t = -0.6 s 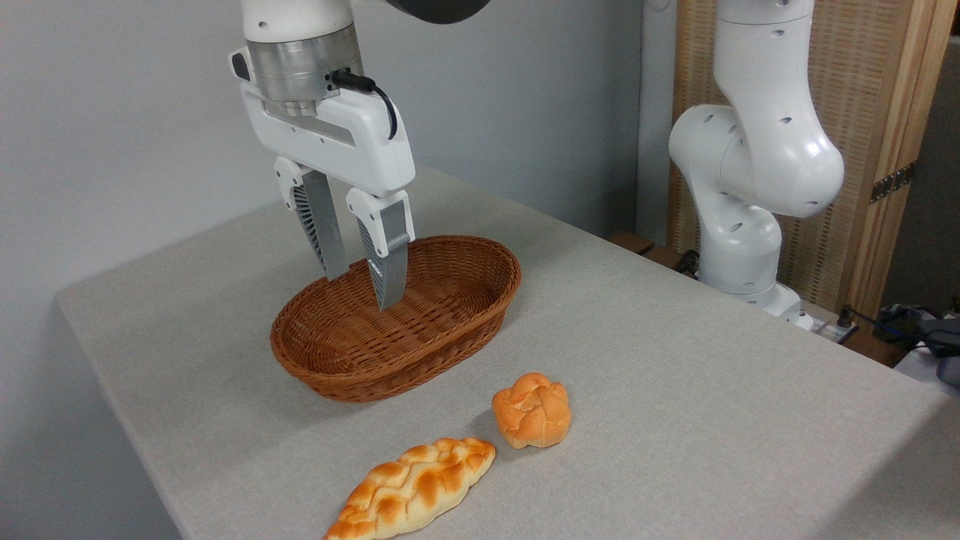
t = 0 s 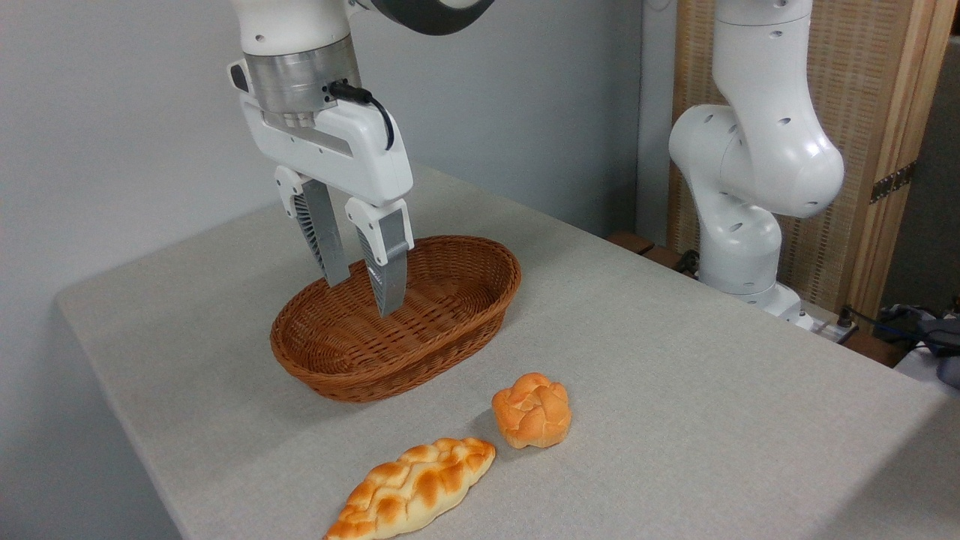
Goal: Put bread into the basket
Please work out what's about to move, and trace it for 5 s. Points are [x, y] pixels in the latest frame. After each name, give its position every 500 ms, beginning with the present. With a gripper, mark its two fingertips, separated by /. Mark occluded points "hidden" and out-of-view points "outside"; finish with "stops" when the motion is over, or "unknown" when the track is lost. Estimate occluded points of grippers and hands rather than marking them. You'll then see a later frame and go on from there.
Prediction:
long braided bread loaf: [410, 489] [410, 489] [410, 489] [410, 489] [410, 490] [407, 489] [403, 486] [366, 398] [374, 315] [389, 313] [392, 327]
robot gripper: [336, 285]/[387, 315] [360, 348]/[407, 388] [383, 411]/[426, 460] [402, 453]/[439, 505] [413, 465]/[443, 506] [415, 467]/[439, 501] [410, 463]/[431, 492] [375, 372]/[394, 396] [377, 293]/[394, 313] [391, 294]/[407, 314] [376, 301]/[400, 323]

